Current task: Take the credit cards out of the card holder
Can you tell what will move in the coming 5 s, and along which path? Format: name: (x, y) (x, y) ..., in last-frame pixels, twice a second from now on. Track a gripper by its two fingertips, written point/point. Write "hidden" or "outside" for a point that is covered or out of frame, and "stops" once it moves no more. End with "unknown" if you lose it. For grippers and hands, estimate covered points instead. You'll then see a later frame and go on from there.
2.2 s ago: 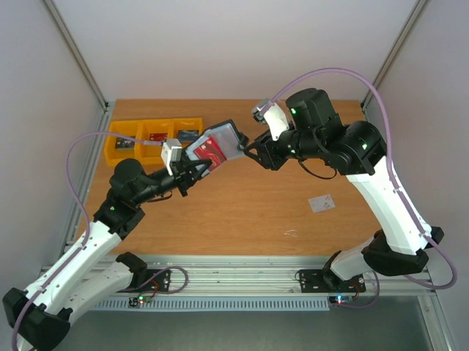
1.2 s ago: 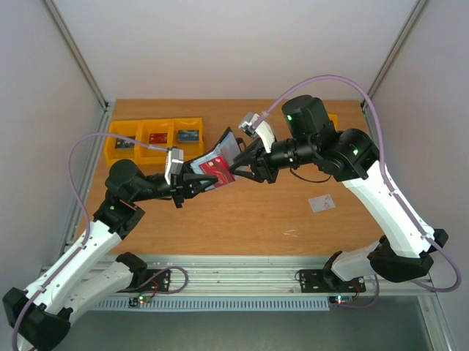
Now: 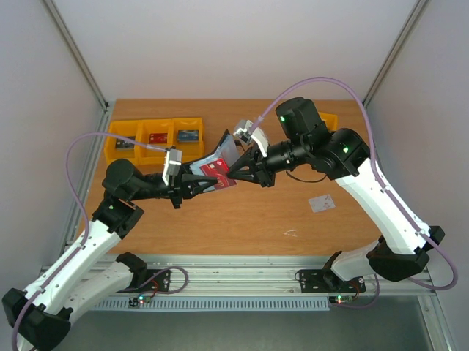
black card holder: (213, 163) (213, 162) (214, 162) (219, 160) (220, 160) (220, 160) (235, 170) (251, 181) (266, 193) (264, 202) (257, 203)
red credit card: (218, 173) (218, 171) (219, 171) (224, 169) (227, 169) (236, 164) (260, 164) (286, 163) (304, 164) (295, 166) (276, 157)
robot's left gripper: (217, 177)/(217, 178) (217, 176)/(217, 177) (217, 174)/(217, 175) (216, 172)/(217, 179) (217, 174)/(217, 175) (217, 174)/(217, 175) (217, 174)/(217, 175) (233, 182)/(233, 183) (267, 194)/(267, 194) (253, 198)/(258, 201) (223, 174)/(234, 184)
robot's right gripper: (228, 175)/(228, 174) (231, 174)/(232, 170) (225, 172)/(225, 172) (232, 172)/(232, 172) (234, 172)/(234, 172) (243, 168)/(243, 168) (255, 164)/(255, 164) (278, 159)/(278, 159) (310, 172)/(310, 172) (300, 173)/(300, 173) (281, 163)/(281, 163)

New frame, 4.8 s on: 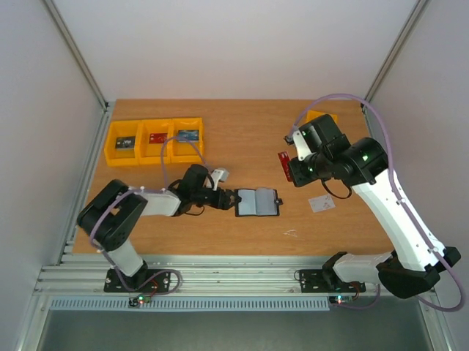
red credit card: (286, 166) (263, 146) (250, 153) (238, 161) (222, 164) (188, 149) (158, 137) hidden hidden hidden hidden
robot's left gripper: (230, 195)/(241, 199) (214, 157)/(222, 183) (223, 159)/(229, 168) (229, 164)/(231, 164) (225, 165)/(225, 165) (181, 143)/(181, 143) (155, 127)/(155, 127) (156, 133)/(156, 133) (160, 131)/(160, 131) (161, 124)/(162, 138) (156, 108)/(163, 129)
robot's right gripper: (290, 171)/(290, 171) (268, 152)/(268, 152) (253, 158)/(253, 158) (237, 165)/(237, 165) (252, 158)/(270, 141) (280, 135)/(305, 120) (286, 119)/(309, 109) (283, 111)/(306, 102) (281, 109)/(304, 100) (279, 109)/(302, 99) (278, 119)/(300, 110)

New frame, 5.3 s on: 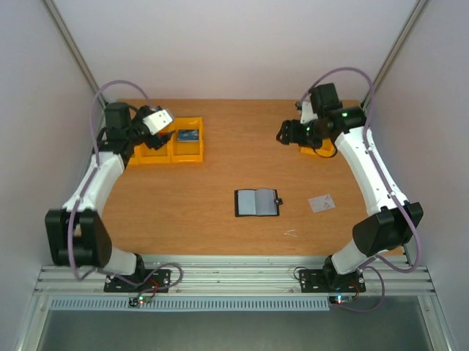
black card holder: (257, 203) (257, 203) (258, 203) (259, 203) (251, 188) (232, 171) (227, 157) (224, 150) (222, 152) stops
red credit card: hidden hidden hidden (270, 204) hidden hidden hidden (236, 143) (233, 153) (229, 163) (229, 161)
robot's left gripper: (161, 111)/(175, 131) (179, 165)/(197, 170) (176, 169)/(193, 170) (177, 168)/(194, 170) (199, 171)/(212, 179) (220, 165)/(233, 177) (228, 169)/(228, 169) (220, 156)/(220, 157) (215, 167)/(215, 167) (211, 169)/(211, 170) (214, 162)/(214, 162)
robot's right gripper: (277, 143)/(295, 138) (257, 192)/(276, 185) (255, 205)/(272, 198) (260, 202)/(261, 202) (257, 190)/(258, 189) (241, 170)/(242, 169) (233, 167)/(241, 161) (249, 169)/(265, 140) (258, 175)/(272, 134) (238, 172)/(247, 131) (234, 187)/(234, 147)

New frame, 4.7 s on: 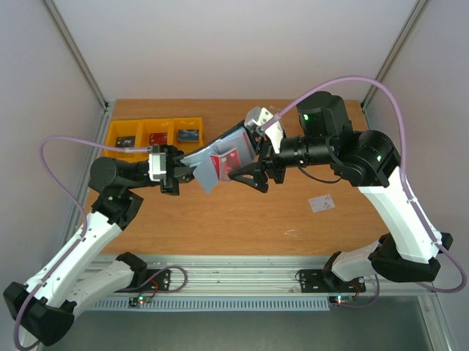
black card holder: (220, 154) (220, 152) (233, 136) (247, 136) (219, 154) (218, 160) (211, 156) (212, 154) (212, 154) (210, 154) (210, 150)
red credit card: (226, 165) (231, 158) (247, 141) hidden (228, 162) (224, 169) (221, 162) (221, 162) (221, 162) (222, 162) (221, 158)
robot's left gripper: (212, 164)/(212, 164) (214, 159)/(214, 160) (200, 135)/(211, 156) (213, 157)/(217, 170) (219, 160)/(222, 168) (220, 171)/(220, 179) (218, 170)/(218, 170) (217, 171)/(217, 171) (217, 171)/(218, 173) (215, 166)/(216, 173) (212, 154)/(213, 162)
robot's right gripper: (233, 181)/(237, 140) (232, 168)/(233, 157) (248, 147)/(249, 145) (253, 146)/(255, 145) (227, 168)/(228, 166) (226, 176)/(226, 175) (222, 169)/(222, 167) (223, 171)/(225, 158) (222, 171)/(223, 166) (222, 170)/(222, 166) (221, 165)/(222, 161)

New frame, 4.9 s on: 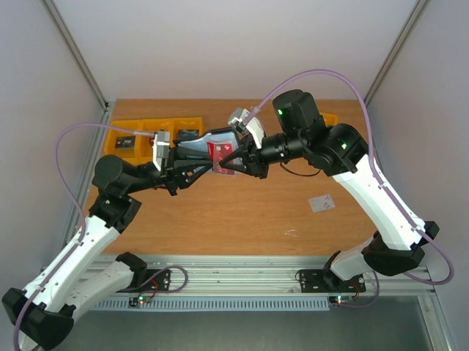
black card holder: (210, 150) (210, 150) (210, 150) (210, 150) (210, 149) (215, 147) (224, 158) (231, 187) (236, 207) stops
red credit card: (221, 158) (220, 157) (220, 157) (218, 155) (216, 155) (212, 153) (208, 150) (204, 148) (206, 150) (208, 151) (210, 152)
robot's left gripper: (212, 155)/(212, 163) (214, 152)/(214, 152) (211, 155)/(211, 155) (205, 153)/(205, 153) (206, 155)/(206, 155) (203, 154)/(203, 154) (197, 151)/(197, 151) (196, 151)/(196, 151) (197, 153)/(197, 153) (199, 153)/(199, 153) (199, 156)/(199, 156)
robot's right gripper: (221, 166)/(221, 162) (221, 162)/(222, 158) (223, 164)/(223, 160) (227, 163)/(227, 160) (229, 165)/(229, 162) (232, 161)/(232, 160) (251, 156)/(252, 155) (237, 197)/(238, 196) (242, 212)/(257, 209) (246, 173)/(262, 149) (212, 178)/(215, 146)

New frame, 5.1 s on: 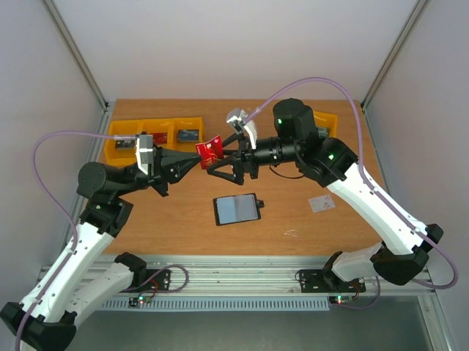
red credit card: (210, 152) (214, 153) (211, 159) (212, 156) (223, 155) (236, 154) (232, 162) (227, 163) (212, 156) (193, 149) (174, 144)
robot's left gripper: (200, 156)/(200, 156) (201, 150)/(202, 155) (208, 151)/(210, 166) (210, 154)/(210, 154) (207, 143)/(207, 144) (197, 138)/(212, 161) (218, 164)/(226, 167) (223, 169)/(223, 169) (214, 161)/(214, 161) (178, 144)/(178, 144) (155, 121)/(155, 121)
robot's right gripper: (210, 177)/(212, 148) (212, 163)/(212, 163) (210, 171)/(210, 171) (213, 167)/(213, 167) (209, 158)/(209, 158) (238, 156)/(238, 156) (231, 174)/(231, 174) (225, 177)/(225, 177) (254, 157)/(276, 142) (267, 132)/(291, 121) (268, 104)/(289, 99)

